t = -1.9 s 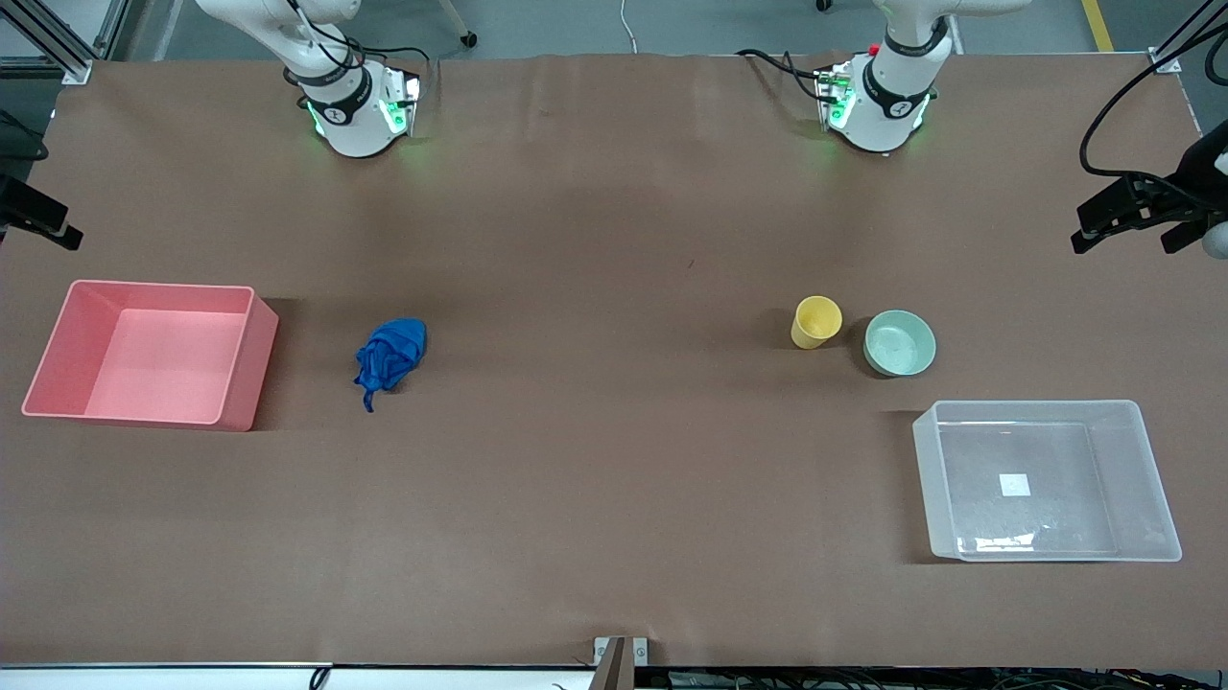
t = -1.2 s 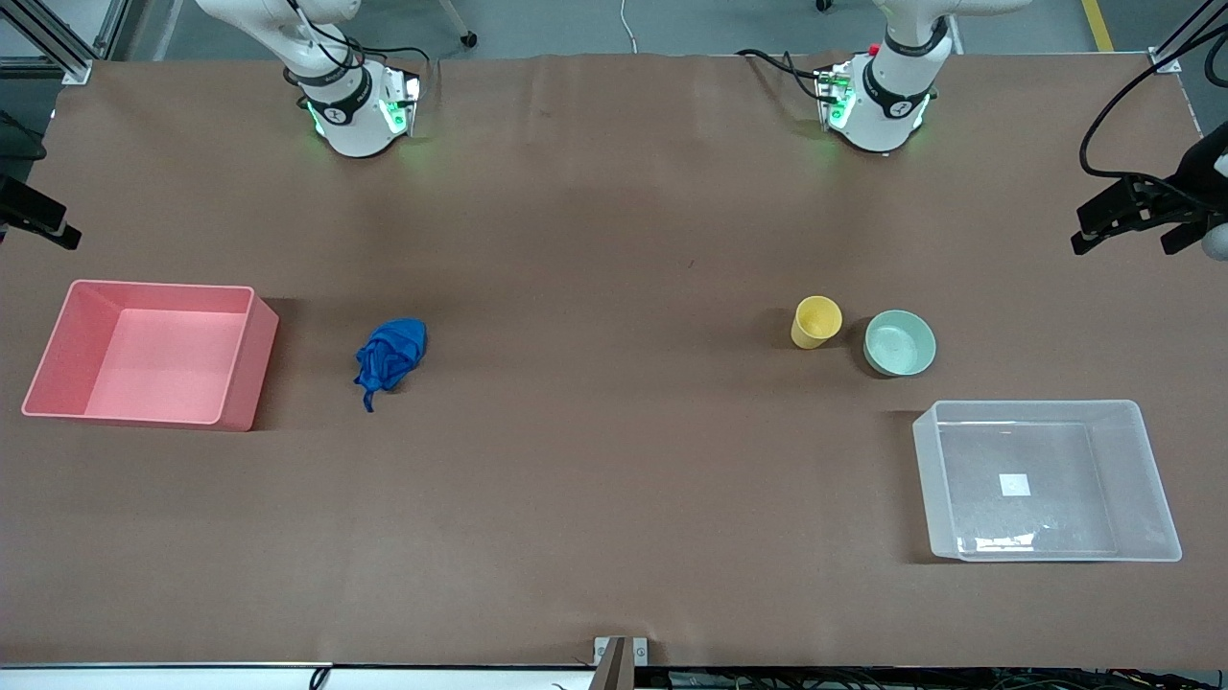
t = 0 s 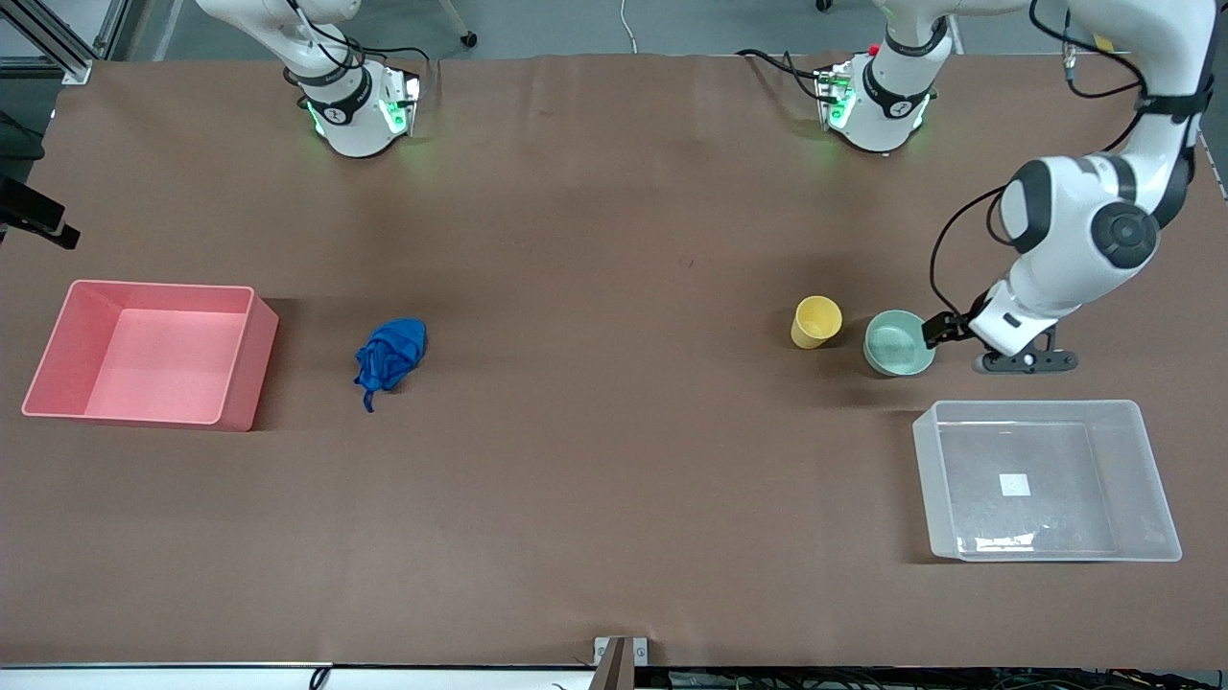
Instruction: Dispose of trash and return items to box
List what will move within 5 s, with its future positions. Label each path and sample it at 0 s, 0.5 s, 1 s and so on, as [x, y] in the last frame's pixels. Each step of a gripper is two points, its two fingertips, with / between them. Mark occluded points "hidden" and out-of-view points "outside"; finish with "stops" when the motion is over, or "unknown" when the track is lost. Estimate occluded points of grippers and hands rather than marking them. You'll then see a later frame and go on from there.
crumpled blue cloth: [391, 357] [391, 357] [391, 357] [391, 357] [393, 355] [397, 349] [332, 346] [264, 344] [196, 341] stops
green bowl: [898, 343] [898, 343] [898, 343] [933, 361] [977, 400] [1021, 465] [1014, 472] [1005, 476] [996, 481] stops
robot's left gripper: [927, 345]/[980, 344] [906, 354]/[949, 353] [914, 350]/[921, 350] [943, 339]/[946, 339] [1015, 419]/[1018, 419] [1048, 469]/[1051, 469] [1023, 480]/[1032, 478] [1055, 468]/[1107, 466] [960, 371]/[1020, 378] [852, 319]/[905, 331] [813, 326]/[861, 340]
robot's right gripper: outside/[72, 241] [18, 244]/[100, 248] [223, 327]/[289, 332] [319, 361]/[372, 363] [351, 373]/[390, 374] [376, 367]/[383, 368] [229, 347]/[237, 348] [100, 331]/[108, 331] [174, 365]/[182, 365] [151, 370]/[188, 366] [64, 302]/[130, 304]

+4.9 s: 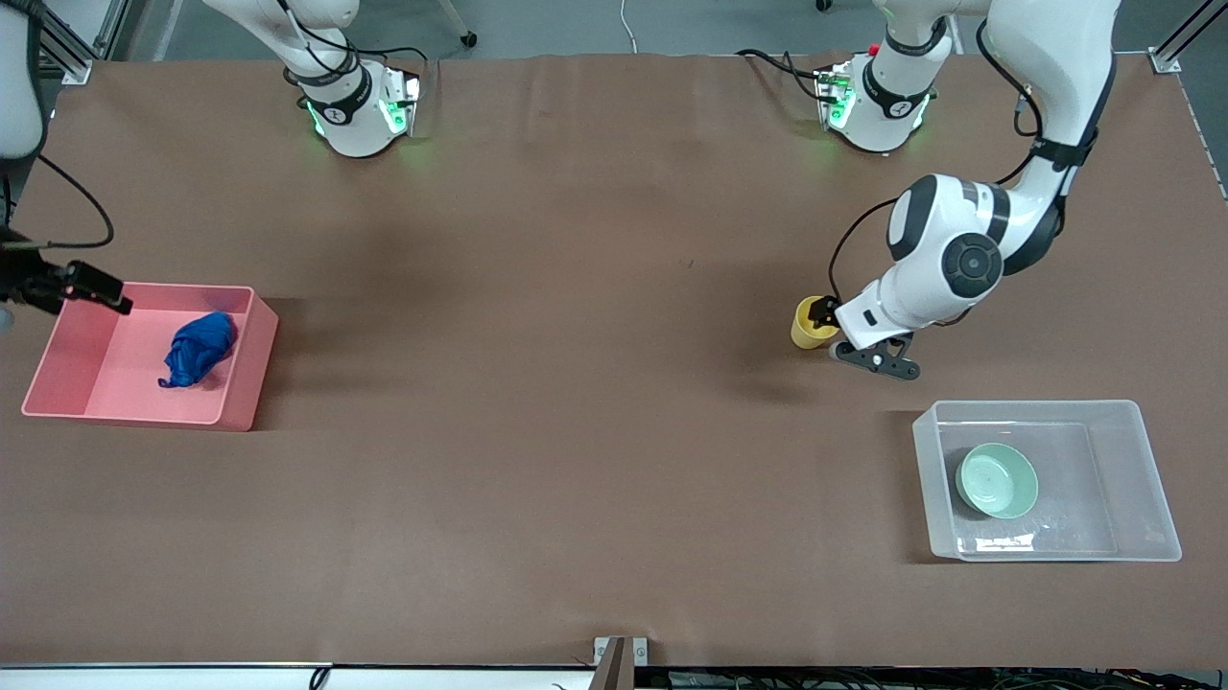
yellow cup: [816, 322] [816, 322] [832, 334] [922, 384] [1023, 448] [1039, 474] [1024, 478] stops
robot's left gripper: [815, 326]/[864, 340] [815, 327]/[838, 334] [833, 338]/[835, 339] [931, 388]/[933, 388] [1068, 457]/[1070, 457] [1056, 479]/[1058, 479] [1034, 476]/[1047, 476] [1056, 485]/[1113, 485] [1080, 402]/[1159, 402] [1118, 301]/[1208, 303] [1106, 263]/[1192, 264]
robot's right gripper: [63, 311]/[127, 311] [70, 242]/[144, 257] outside/[71, 232] outside/[81, 244] stops

